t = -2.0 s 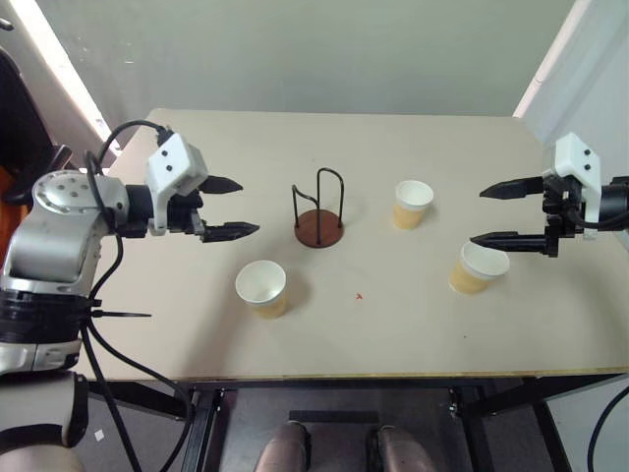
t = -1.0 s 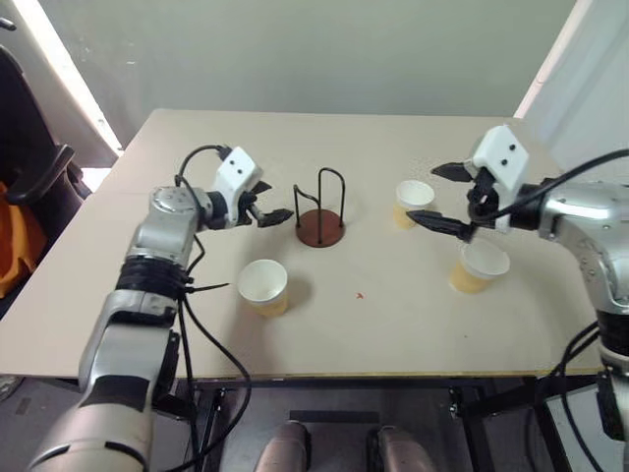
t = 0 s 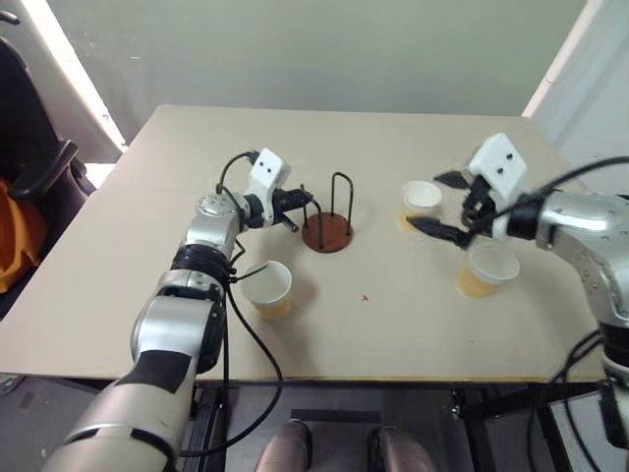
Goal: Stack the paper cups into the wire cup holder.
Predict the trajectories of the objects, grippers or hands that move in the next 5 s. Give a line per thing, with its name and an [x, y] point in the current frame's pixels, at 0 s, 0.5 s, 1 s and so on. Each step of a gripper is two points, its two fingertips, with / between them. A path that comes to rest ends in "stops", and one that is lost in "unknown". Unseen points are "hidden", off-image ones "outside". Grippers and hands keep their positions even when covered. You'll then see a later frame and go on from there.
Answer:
wire cup holder with wooden base: [326, 218] [345, 247] [363, 277] [374, 294] [374, 294] [374, 294] [370, 295] [366, 295] stops
yellow and white paper cup: [488, 271] [488, 271] [488, 271] [488, 271] [488, 271] [488, 271] [451, 259] [414, 247] [383, 245] [372, 285] [372, 285]
left gripper: [311, 195]/[313, 198] [331, 219]/[334, 223] [352, 242]/[355, 248] [356, 249]/[363, 268] [321, 228]/[327, 265] [305, 211]/[307, 268] [301, 209]/[303, 267] [297, 207]/[300, 266] [295, 208]/[299, 267] [297, 192]/[309, 246] [281, 165]/[304, 209]
right gripper: [433, 178]/[406, 218] [440, 209]/[423, 253] [447, 239]/[440, 288] [455, 257]/[453, 308] [472, 255]/[470, 302] [481, 257]/[478, 299] [450, 252]/[448, 284] [420, 247]/[418, 269] [394, 250]/[393, 264] [376, 246]/[403, 281] [404, 181]/[410, 218]

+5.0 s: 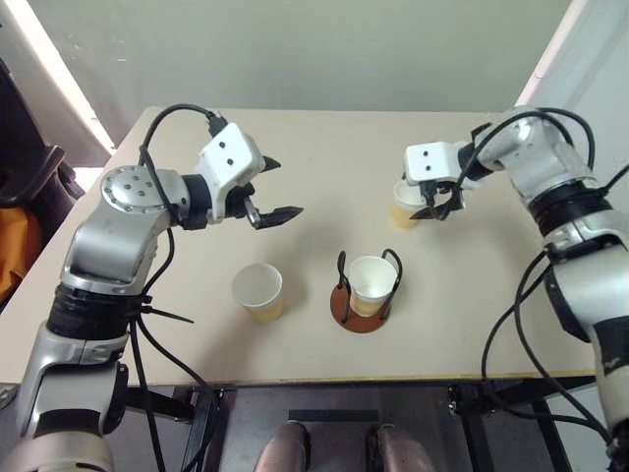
yellow and white paper cup: [412, 204] [412, 204] [395, 217] [377, 230] [371, 241] [375, 249] [366, 272] [364, 277] stops
yellow and white paper cup: [259, 294] [259, 294] [257, 294] [255, 293] [255, 293] [255, 293] [255, 293] [255, 293] [255, 293] [249, 291] [255, 277]
left gripper: [281, 165]/[304, 209] [288, 170]/[312, 215] [285, 192]/[301, 242] [283, 214]/[290, 269] [283, 228]/[288, 284] [285, 231]/[290, 287] [285, 231]/[291, 287] [233, 216]/[238, 265] [258, 232]/[253, 275] [265, 252]/[260, 272] [263, 251]/[264, 259]
right gripper: [404, 181]/[410, 218] [403, 197]/[407, 218] [398, 214]/[399, 234] [393, 232]/[391, 249] [388, 248]/[388, 261] [392, 257]/[394, 268] [373, 252]/[411, 281] [371, 219]/[390, 269] [378, 218]/[394, 277] [383, 223]/[387, 282] [391, 221]/[391, 278]

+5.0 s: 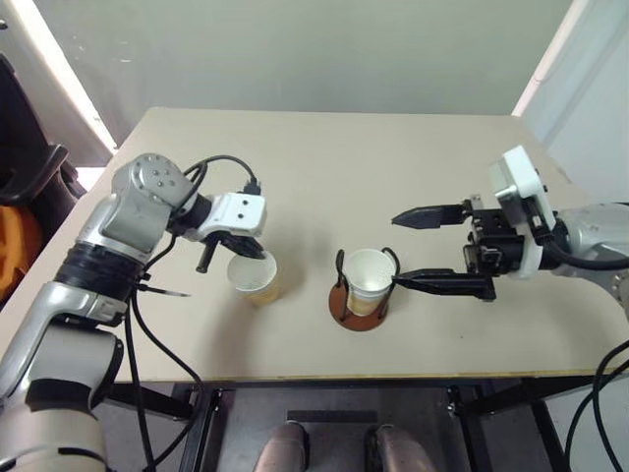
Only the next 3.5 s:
wire cup holder with wooden base: [358, 295] [370, 296] [376, 298] [380, 300] [380, 300] [380, 300] [375, 299] [368, 297]
yellow and white paper cup: [364, 285] [376, 287] [386, 290] [391, 291] [391, 291] [391, 291] [384, 290] [374, 288]
yellow and white paper cup: [364, 277] [378, 279] [388, 282] [393, 283] [393, 283] [393, 283] [386, 282] [374, 281]
yellow and white paper cup: [255, 277] [309, 202] [353, 235] [384, 260] [391, 269] [395, 277] [387, 276] [375, 273]
left gripper: [263, 251]/[264, 259] [317, 162]/[320, 174] [372, 202]/[371, 212] [408, 235]/[405, 243] [421, 231]/[404, 251] [367, 215]/[343, 254] [236, 227]/[235, 265] [184, 245]/[193, 281]
right gripper: [391, 221]/[391, 278] [438, 213]/[435, 268] [471, 210]/[459, 263] [491, 213]/[473, 268] [478, 236]/[463, 294] [475, 239]/[465, 294] [478, 221]/[473, 268] [472, 212]/[473, 260]

